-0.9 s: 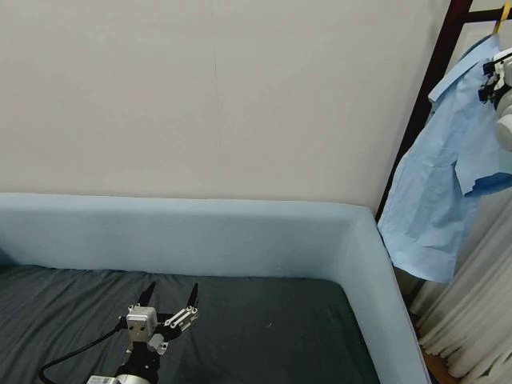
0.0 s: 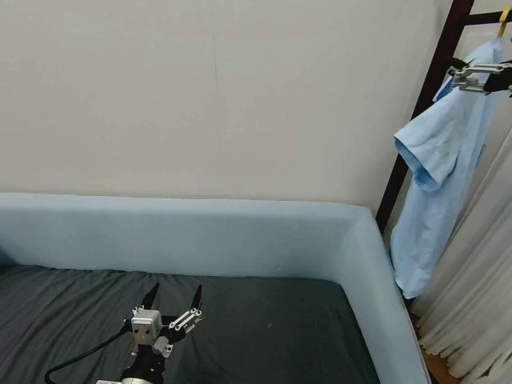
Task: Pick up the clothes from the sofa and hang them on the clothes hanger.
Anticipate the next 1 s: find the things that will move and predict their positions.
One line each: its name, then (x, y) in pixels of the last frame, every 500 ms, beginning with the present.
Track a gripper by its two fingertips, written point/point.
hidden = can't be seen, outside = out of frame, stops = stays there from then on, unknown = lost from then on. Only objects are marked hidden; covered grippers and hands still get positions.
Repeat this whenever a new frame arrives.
light blue shirt: (444, 165) (441, 149) (446, 146)
robot's left gripper: (158, 286)/(197, 287) (141, 294)/(182, 291) (143, 300)/(184, 298)
robot's right gripper: (510, 38)/(450, 55) (391, 145)/(354, 152) (404, 232)/(367, 238)

